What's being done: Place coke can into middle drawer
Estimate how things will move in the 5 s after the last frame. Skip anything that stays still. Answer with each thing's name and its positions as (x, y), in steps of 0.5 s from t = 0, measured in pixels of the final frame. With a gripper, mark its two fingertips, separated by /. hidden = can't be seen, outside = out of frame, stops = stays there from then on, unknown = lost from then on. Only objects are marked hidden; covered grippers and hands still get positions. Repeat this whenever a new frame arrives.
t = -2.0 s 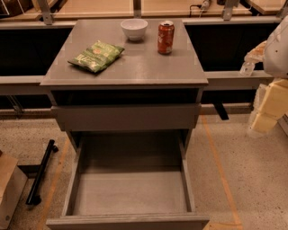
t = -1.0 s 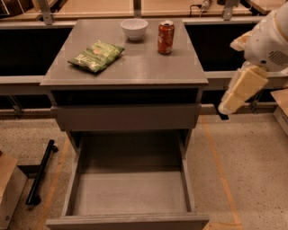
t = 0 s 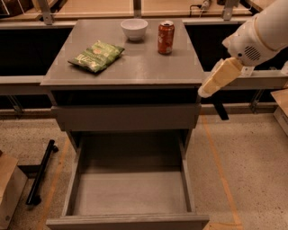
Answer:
red coke can: (166, 37) (166, 37) (166, 37) (166, 37) (166, 37) (166, 37) (166, 37) (166, 37) (166, 37) (163, 37) (172, 33)
robot gripper: (202, 93)/(204, 84) (187, 83)/(190, 74) (180, 70)/(185, 62) (177, 61)/(181, 54) (171, 61)/(176, 53) (164, 54)/(169, 46) (158, 50)/(162, 42) (150, 47)/(155, 40) (145, 42)/(151, 35) (150, 38)/(154, 32) (162, 32)/(164, 27)

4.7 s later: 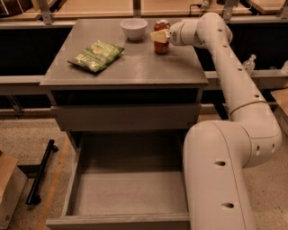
red coke can: (162, 37) (177, 30) (193, 24) (193, 28) (187, 40) (185, 63) (184, 86) (180, 86) (166, 96) (154, 110) (150, 120)
robot gripper: (152, 36)/(155, 31) (167, 30)/(169, 25) (181, 24)/(184, 18) (181, 28)/(183, 23) (176, 40)/(178, 34) (174, 61)/(176, 55) (172, 82)/(174, 76) (168, 82)/(171, 76) (156, 96)/(158, 89) (145, 111)/(147, 103) (142, 121)/(143, 113)

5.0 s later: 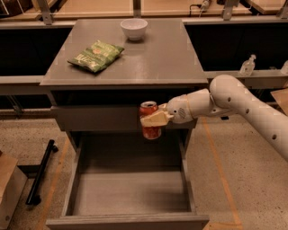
red coke can: (150, 120) (149, 128) (148, 137) (149, 142) (149, 147) (148, 153) (142, 162) (135, 171) (131, 175) (130, 175) (128, 175)
robot gripper: (142, 121)/(143, 113) (140, 131)/(142, 122) (139, 140)/(140, 130) (140, 145)/(141, 135) (140, 150)/(142, 140) (139, 157)/(141, 146) (133, 166)/(135, 156) (128, 176)/(129, 165) (124, 179)/(126, 168) (123, 180)/(125, 169) (121, 179)/(123, 168)

